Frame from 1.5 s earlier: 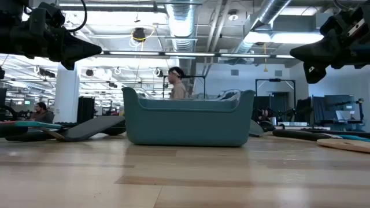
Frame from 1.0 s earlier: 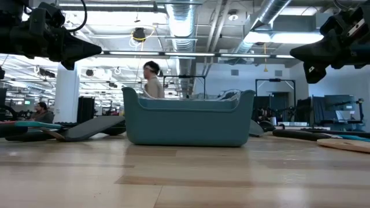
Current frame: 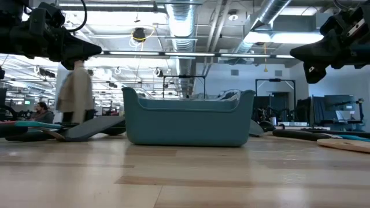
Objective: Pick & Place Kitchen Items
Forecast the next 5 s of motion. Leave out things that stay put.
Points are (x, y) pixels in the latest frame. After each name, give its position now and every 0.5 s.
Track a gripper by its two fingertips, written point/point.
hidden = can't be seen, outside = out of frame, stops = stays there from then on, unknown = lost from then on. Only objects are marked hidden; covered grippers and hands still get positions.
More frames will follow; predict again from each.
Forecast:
robot's left gripper: (100, 45)/(100, 45) (100, 45)/(100, 45) (100, 45)/(100, 45) (100, 44)/(100, 44) (100, 42)/(100, 42) (100, 41)/(100, 41) (101, 40)/(101, 40) (100, 29)/(100, 29) (99, 18)/(99, 17) (103, 6)/(103, 6) outside
robot's right gripper: (291, 53)/(291, 53) (291, 53)/(291, 53) (291, 52)/(291, 52) (291, 53)/(291, 53) (290, 53)/(290, 53) (290, 52)/(290, 52) (290, 52)/(290, 52) (290, 49)/(290, 49) (291, 29)/(291, 29) (294, 9)/(294, 9) outside

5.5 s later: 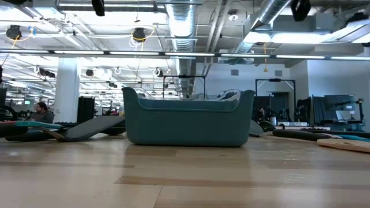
robot's left gripper: outside outside outside outside (148, 1)/(148, 1) stops
robot's right gripper: outside outside outside (251, 4)/(251, 4) (265, 44)/(265, 44) (261, 80)/(261, 80) (271, 107)/(273, 107) (263, 108)/(267, 108) (274, 92)/(275, 93) (286, 103)/(288, 104) (284, 130)/(292, 130)

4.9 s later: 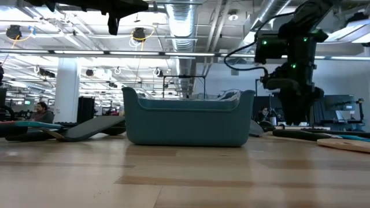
grey spoon with black handle: (284, 132) (284, 132) (283, 132) (284, 132) (274, 109) (258, 61) (242, 27) (219, 13) (216, 16) (214, 18) (211, 24)
clear plastic bin: (187, 113) (187, 113) (187, 113) (179, 112) stops
robot's left gripper: (148, 1)/(148, 0) (148, 1)/(148, 0) (148, 0)/(148, 0) (148, 0)/(148, 0) (148, 1)/(148, 0) (148, 0)/(148, 0) outside outside outside outside outside
robot's right gripper: (287, 126)/(294, 126) (281, 141)/(289, 140) (281, 140)/(285, 140) (287, 139)/(291, 139) (279, 119)/(283, 119) (262, 72)/(266, 74) (248, 42)/(252, 42) (220, 25)/(225, 25) (219, 26)/(223, 26) (221, 30)/(225, 30) (216, 36)/(220, 36)

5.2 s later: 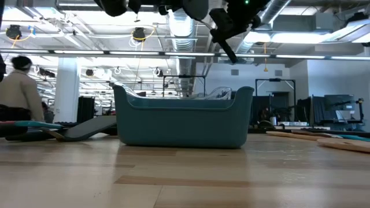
grey spoon with black handle: (209, 27) (209, 27) (204, 33) (195, 43) (186, 55) (177, 73) (176, 87) (177, 97) (177, 99) (177, 101) (173, 110)
robot's left gripper: outside outside outside (186, 8)/(186, 8) (170, 36)/(170, 36) (155, 55)/(156, 55) (161, 70)/(161, 70) (168, 73)/(168, 73) (174, 74)/(175, 73) (163, 76)/(171, 76) (149, 57)/(160, 60)
robot's right gripper: (214, 41)/(218, 40) (213, 39)/(217, 39) (212, 39)/(217, 38) (217, 35)/(228, 31) (232, 41)/(241, 37) (235, 32)/(245, 30) (238, 32)/(248, 31) (239, 34)/(249, 32) stops

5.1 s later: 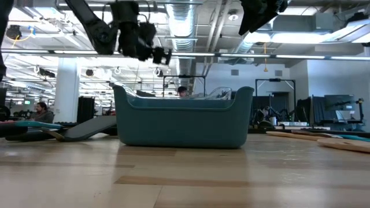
robot's left gripper: (147, 50)/(157, 53) (141, 11)/(150, 10) outside outside outside outside outside outside outside outside outside
robot's right gripper: (240, 34)/(250, 32) (240, 36)/(247, 37) (235, 30)/(240, 36) (230, 28)/(236, 34) (217, 14)/(226, 25) (219, 19)/(226, 25) (234, 29)/(234, 29) (263, 34)/(263, 35) (269, 53)/(269, 53) (270, 65)/(270, 65) (281, 91)/(281, 91)

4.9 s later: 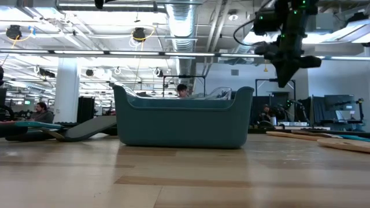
light wooden spoon: (302, 136) (302, 136) (302, 136) (302, 136) (302, 136) (301, 136) (299, 136) (298, 129) (276, 97) (245, 85) (214, 72)
robot's right gripper: (281, 89)/(281, 89) (283, 99)/(283, 99) (283, 111)/(293, 112) (286, 124)/(296, 125) (286, 126)/(296, 127) (292, 144)/(301, 143) (293, 139)/(296, 138) (286, 127)/(289, 127) (264, 93)/(267, 94) (230, 49)/(232, 50) (196, 52)/(197, 52)

